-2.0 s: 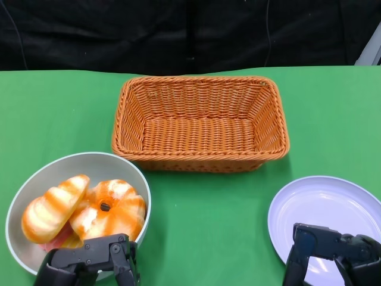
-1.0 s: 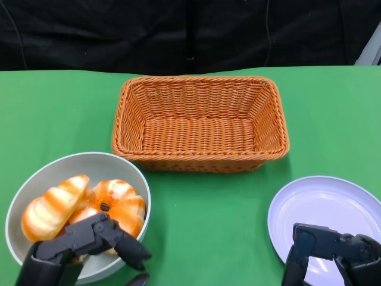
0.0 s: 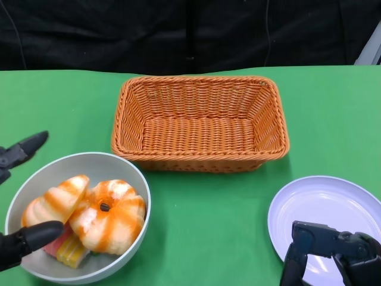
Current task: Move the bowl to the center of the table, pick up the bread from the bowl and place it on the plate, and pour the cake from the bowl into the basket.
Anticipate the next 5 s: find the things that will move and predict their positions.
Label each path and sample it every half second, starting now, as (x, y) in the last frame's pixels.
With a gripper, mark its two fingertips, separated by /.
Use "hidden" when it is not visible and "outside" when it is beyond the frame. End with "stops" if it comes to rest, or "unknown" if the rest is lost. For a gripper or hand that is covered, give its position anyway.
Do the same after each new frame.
grey bowl: (78, 218) (78, 218) (78, 217) (87, 216) (125, 218) (161, 220) (187, 217) (192, 215) (168, 219) (159, 218) (167, 214)
golden ring bread: (55, 209) (55, 209) (56, 205) (70, 192) (110, 189) (147, 186) (172, 180) (175, 178) (156, 183) (149, 185) (152, 182)
orange and white ring bread: (108, 217) (108, 217) (108, 216) (115, 214) (151, 219) (186, 223) (211, 222) (215, 221) (193, 224) (184, 222) (191, 215)
salmon striped cake: (55, 238) (55, 238) (55, 237) (65, 231) (97, 232) (128, 231) (152, 222) (155, 219) (136, 226) (131, 229) (139, 226)
yellow striped cake: (76, 249) (76, 249) (76, 248) (84, 246) (116, 247) (146, 246) (168, 237) (171, 235) (153, 244) (149, 247) (157, 242)
brown chocolate cake: (104, 209) (104, 209) (104, 208) (110, 206) (143, 209) (171, 211) (181, 210) (181, 209) (173, 211) (173, 209) (179, 204)
left gripper: (63, 226)/(48, 133) (35, 216)/(6, 138) (33, 213)/(6, 167) (43, 205)/(27, 182) (70, 218)/(60, 184) (98, 228)/(92, 184) (127, 220)/(115, 180) (125, 219)/(115, 181) (110, 218)/(94, 181) (113, 214)/(95, 186) (123, 212)/(112, 197)
right gripper: (302, 285)/(285, 285) (302, 285)/(285, 285) (302, 285)/(285, 285) (302, 285)/(286, 285) (302, 285)/(286, 285) (301, 285)/(284, 285) (297, 285)/(278, 285) (293, 285)/(271, 275) (292, 285)/(268, 268) stops

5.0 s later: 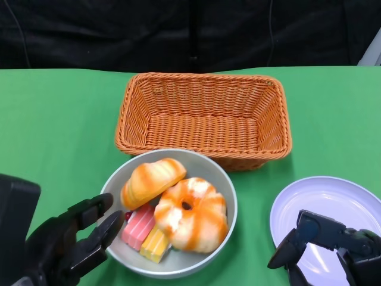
grey bowl: (167, 214) (185, 212) (204, 211) (218, 213) (223, 213) stops
golden ring bread: (152, 182) (170, 181) (187, 179) (200, 181) (204, 183) (204, 185) (217, 176) (240, 160) (262, 143) (291, 163) (323, 191)
orange and white ring bread: (191, 215) (209, 214) (227, 212) (242, 213) (249, 212) (247, 214) (246, 215) stops
salmon striped cake: (139, 226) (156, 225) (173, 224) (187, 226) (193, 228) stops
yellow striped cake: (157, 242) (175, 240) (192, 238) (206, 240) (213, 241) stops
brown chocolate cake: (179, 204) (195, 202) (212, 201) (221, 201) (219, 201) hidden hidden hidden (223, 201) stops
left gripper: (123, 212)/(112, 197) (141, 211)/(131, 195) (159, 209)/(150, 194) (175, 214)/(167, 197) (189, 231)/(180, 206) (188, 242)/(178, 208) (180, 249)/(174, 209) (170, 252)/(168, 210) (159, 256)/(162, 211) (155, 257)/(160, 211) (154, 257)/(158, 211)
right gripper: (292, 285)/(268, 267) (279, 264)/(259, 234) (266, 241)/(249, 201) (229, 241)/(211, 167) (210, 214)/(190, 145) (201, 207)/(185, 161) (216, 194)/(202, 159) (246, 177)/(236, 146) (276, 160)/(270, 132) (302, 176)/(291, 147) (327, 202)/(310, 169)

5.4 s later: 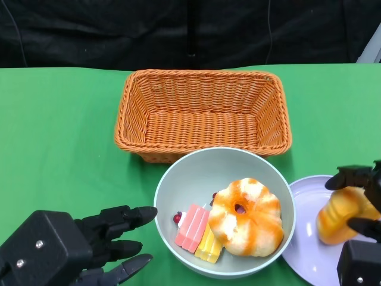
golden ring bread: (348, 214) (338, 210) (332, 207) (332, 207) (332, 207) (332, 208) (332, 209) (332, 210) (331, 210) (331, 210) (331, 206)
orange and white ring bread: (246, 217) (246, 217) (246, 217) (246, 217) (246, 217) (251, 206) (256, 195) (261, 184) (309, 179) (345, 197) (338, 211)
salmon striped cake: (190, 228) (190, 228) (190, 228) (190, 228) (190, 228) (189, 232) (188, 236) (187, 240) stops
brown chocolate cake: (223, 201) (223, 201) (223, 201) (223, 201) (223, 201) (220, 204) (218, 207) (215, 209) stops
left gripper: (152, 257)/(157, 211) (153, 258)/(158, 212) (154, 258)/(160, 213) (155, 260)/(161, 214) (157, 261)/(163, 215) (160, 262)/(165, 216) (162, 263)/(168, 217) (165, 264)/(170, 218) (163, 261)/(168, 215) stops
right gripper: (347, 222)/(326, 187) (336, 235)/(314, 171) (315, 245)/(292, 164) (281, 250)/(253, 169) (246, 256)/(214, 175) (246, 238)/(220, 176) (246, 220)/(225, 177) (246, 201)/(230, 178) (295, 198)/(277, 173) (332, 212)/(311, 185) (330, 243)/(303, 192)

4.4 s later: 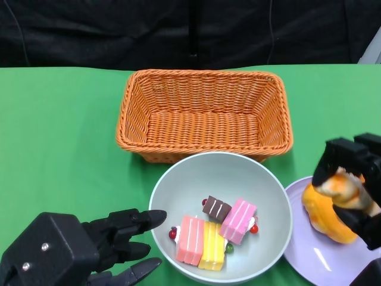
grey bowl: (219, 218) (219, 218) (219, 218) (219, 218) (219, 218) (219, 218) (219, 218) (217, 218) (214, 216) (211, 199) (203, 181)
orange and white ring bread: (346, 194) (339, 208) (333, 221) (332, 229) (330, 236) (329, 241) stops
salmon striped cake: (187, 240) (187, 240) (187, 240) (187, 240) (187, 240) (187, 240) (187, 240) (186, 241) (186, 241) (187, 231) (184, 218)
yellow striped cake: (213, 246) (213, 246) (213, 246) (213, 246) (213, 246) (213, 246) (213, 246) (211, 247) (213, 244) (213, 230) (208, 213)
pink striped cake: (238, 221) (238, 221) (238, 221) (238, 221) (238, 221) (238, 221) (238, 221) (237, 222) (235, 216) (230, 198) (220, 179)
brown chocolate cake: (215, 209) (215, 209) (215, 209) (215, 209) (215, 209) (215, 209) (215, 209) (214, 210) (211, 207) (203, 192) (190, 177)
left gripper: (162, 260)/(167, 214) (161, 262)/(166, 215) (158, 264)/(165, 215) (147, 267)/(163, 209) (135, 271)/(161, 202) (126, 262)/(166, 200) (131, 244)/(181, 211) (145, 242)/(184, 227) (152, 240)/(181, 233) (151, 240)/(176, 230) (147, 237)/(168, 222)
right gripper: (333, 206)/(313, 184) (330, 237)/(305, 190) (327, 260)/(299, 192) (320, 250)/(305, 172) (313, 240)/(310, 152) (311, 237)/(317, 141) (315, 243)/(323, 147) (315, 243)/(323, 155) (314, 241)/(324, 154) (313, 238)/(322, 153) (312, 236)/(318, 160)

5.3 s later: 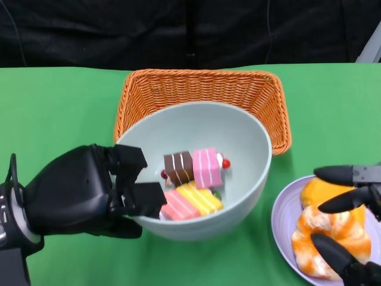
grey bowl: (193, 170) (203, 130) (215, 104) (222, 92) (213, 82) (178, 86) (183, 78) (194, 74) (191, 105) (184, 155) (178, 200)
salmon striped cake: (177, 209) (190, 169) hidden hidden hidden hidden hidden (139, 122) (139, 125) stops
yellow striped cake: (200, 201) (211, 160) hidden hidden hidden hidden hidden hidden hidden hidden (155, 131)
pink striped cake: (209, 168) (217, 132) (205, 94) hidden hidden hidden hidden hidden hidden hidden (182, 127)
brown chocolate cake: (178, 169) (188, 135) hidden hidden hidden hidden hidden hidden (167, 111) stops
left gripper: (142, 232)/(162, 212) (166, 196)/(177, 161) (191, 153)/(188, 106) (204, 121)/(186, 82) (191, 91)/(167, 76) (146, 87)/(140, 86) (142, 85)/(142, 84) (150, 90)/(146, 83) (166, 142)/(159, 104) (159, 207)/(164, 170) (136, 261)/(159, 250)
right gripper: (311, 235)/(314, 172) (307, 285)/(277, 249) (302, 285)/(278, 272) (301, 285)/(280, 279) (302, 285)/(281, 281) (302, 285)/(281, 282) (302, 285)/(281, 282) (302, 285)/(281, 283) (302, 285)/(281, 281) (303, 285)/(283, 276) (305, 285)/(286, 271)

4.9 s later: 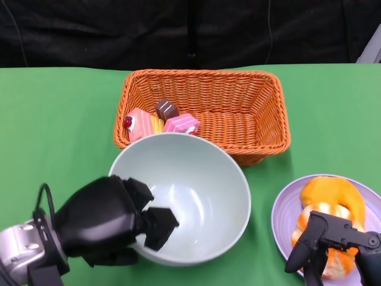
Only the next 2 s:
grey bowl: (179, 199) (167, 207) (158, 214) stops
left gripper: (138, 257)/(157, 247) (129, 283)/(172, 266) (146, 285)/(202, 249) (184, 254)/(211, 206) (144, 234)/(172, 222)
right gripper: (305, 285)/(286, 271) (306, 285)/(289, 271) (301, 285)/(283, 272) (293, 285)/(272, 267) (279, 285)/(255, 262)

